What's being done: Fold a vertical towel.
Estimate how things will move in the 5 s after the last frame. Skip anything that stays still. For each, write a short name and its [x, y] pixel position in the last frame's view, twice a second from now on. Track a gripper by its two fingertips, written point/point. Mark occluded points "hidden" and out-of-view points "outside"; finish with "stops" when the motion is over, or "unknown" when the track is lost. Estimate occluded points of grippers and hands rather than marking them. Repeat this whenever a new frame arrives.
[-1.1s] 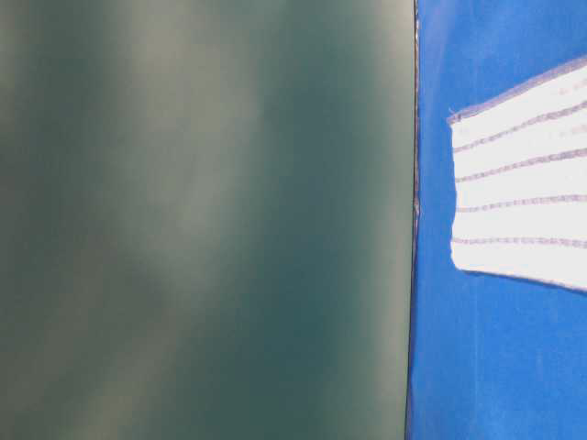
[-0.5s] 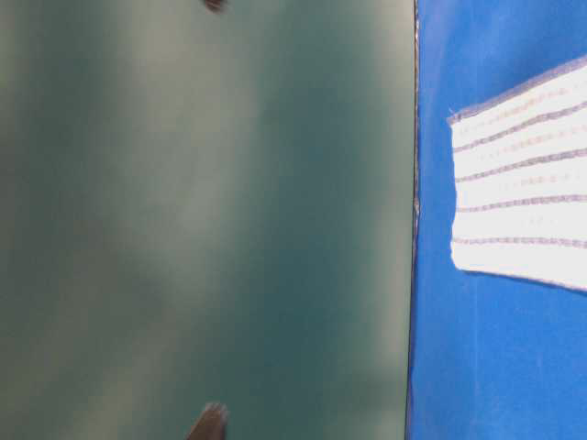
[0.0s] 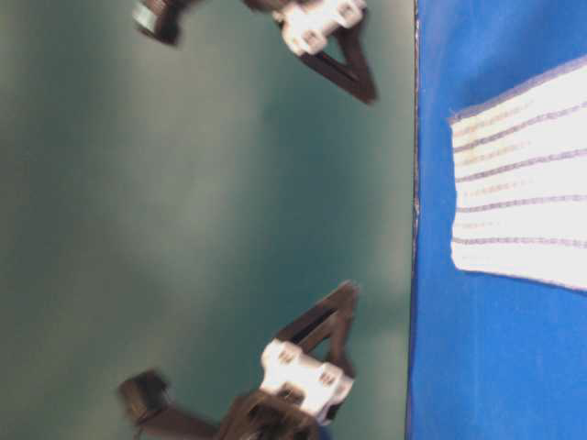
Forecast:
white striped towel: [526, 181] [526, 181] [526, 181] [522, 181] [510, 179] [500, 177] [491, 174] [530, 160] [553, 154] [561, 161] [562, 163]
left gripper: [349, 282]/[357, 288] [448, 250]/[456, 257] [460, 249]/[469, 255] [446, 253]/[454, 259] [418, 255]/[426, 261] [409, 258]/[419, 263] [400, 260]/[411, 265] [503, 270]/[518, 277] [573, 267]/[585, 272] [585, 274]/[585, 281] [585, 277]/[585, 288]
right gripper: [369, 103]/[375, 97] [451, 124]/[460, 116] [462, 126]/[470, 118] [437, 138]/[445, 131] [420, 130]/[427, 123] [411, 107]/[420, 100] [403, 83]/[412, 77] [478, 40]/[489, 31] [545, 16]/[556, 8] [564, 9]/[575, 2] [570, 13]/[585, 5]

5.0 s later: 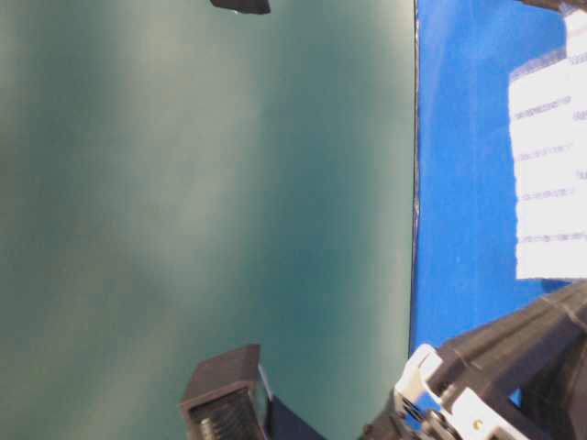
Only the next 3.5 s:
left gripper: [585, 277]/[585, 288] [581, 280]/[585, 332] [296, 328]/[308, 379] outside outside outside outside outside
right gripper: [571, 13]/[585, 5] [550, 16]/[582, 0] [304, 13]/[320, 0] outside outside outside outside outside

